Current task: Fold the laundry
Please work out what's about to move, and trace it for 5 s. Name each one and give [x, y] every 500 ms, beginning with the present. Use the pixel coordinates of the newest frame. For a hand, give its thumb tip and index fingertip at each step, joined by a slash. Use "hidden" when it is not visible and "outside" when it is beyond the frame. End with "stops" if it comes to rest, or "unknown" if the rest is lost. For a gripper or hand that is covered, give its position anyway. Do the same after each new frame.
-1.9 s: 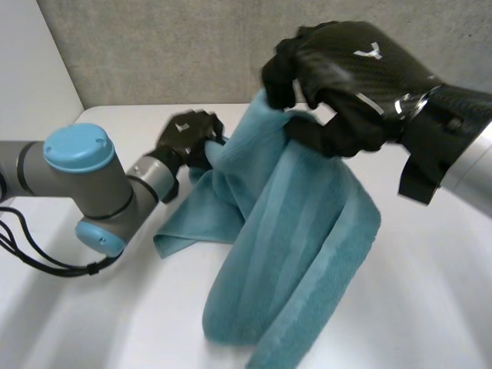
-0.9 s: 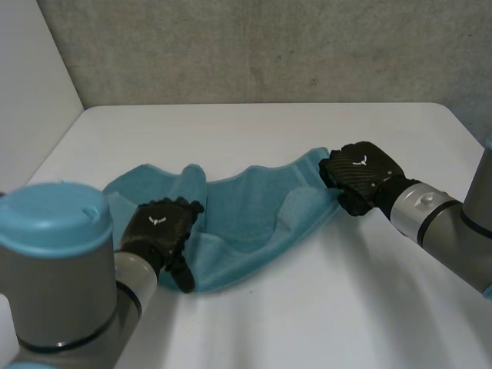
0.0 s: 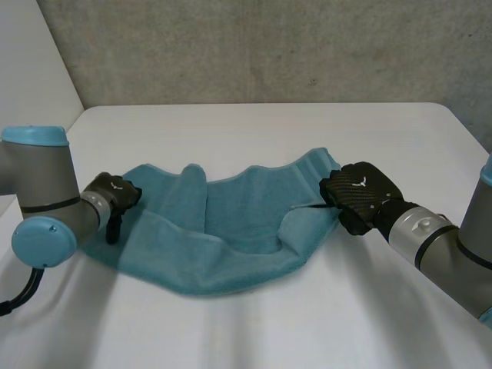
teal towel: [209, 225] [209, 225] [204, 223] [221, 220] [250, 38] [246, 194] [251, 204] [256, 211] [251, 197] [253, 171] [274, 165]
left robot hand: [112, 241]/[138, 200] [131, 239]/[153, 205] [126, 220]/[141, 200] [105, 243]/[123, 218] outside [127, 204]/[135, 178] [123, 215]/[132, 187] [121, 224]/[129, 194] [112, 216]/[120, 186] [60, 153]/[67, 123] [86, 132]/[95, 108]
right robot hand: [341, 217]/[329, 203] [341, 218]/[331, 204] [344, 215]/[333, 201] [377, 233]/[357, 214] outside [359, 221]/[347, 204] [361, 235]/[336, 204] [359, 247]/[322, 206] [363, 191]/[344, 167] [465, 125]/[445, 96] [472, 116]/[456, 81]

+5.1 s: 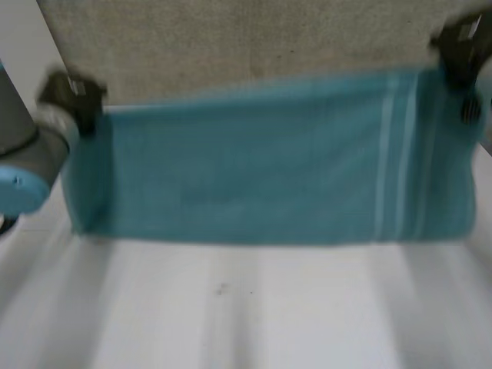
teal towel: [277, 165] [251, 95] [258, 184] [261, 189] [272, 224] [260, 196] [258, 184] [233, 57] [246, 171] [259, 210] [261, 192]
left robot hand: [92, 131]/[101, 108] outside [112, 239]/[122, 213] [92, 242]/[103, 215] [66, 267]/[80, 240] [101, 176]/[108, 157] [105, 156]/[111, 138] [42, 42]/[43, 19] [86, 213]/[93, 186] [72, 219]/[84, 194] [114, 168]/[123, 146]
right robot hand: [470, 117]/[454, 81] outside [421, 207]/[417, 186] [445, 222]/[437, 201] [473, 265]/[464, 236] [410, 180]/[394, 157] [397, 159]/[382, 138] [441, 41]/[431, 22] [408, 198]/[397, 178] [446, 216]/[422, 195] [392, 167]/[378, 148]

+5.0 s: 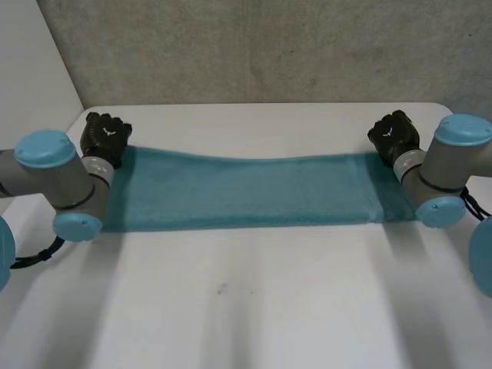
teal towel: [261, 191] [263, 194] [263, 194] [277, 195] [327, 202] [292, 203] [263, 204] [263, 204] [263, 205] [266, 210] [269, 215]
left robot hand: [118, 164]/[127, 142] [106, 160]/[118, 100] [99, 197]/[111, 131] [106, 206]/[109, 137] [101, 198]/[104, 125] [102, 195]/[107, 121] [122, 196]/[130, 122] [198, 210]/[213, 138] [196, 211]/[209, 138] [210, 207]/[220, 135] [224, 204]/[232, 133]
right robot hand: [387, 163]/[374, 144] [418, 167]/[406, 110] [445, 189]/[435, 156] [431, 215]/[427, 197] outside outside [256, 186]/[238, 149] [356, 234]/[344, 198] [338, 221]/[337, 196] [324, 213]/[316, 172] [309, 205]/[296, 147]

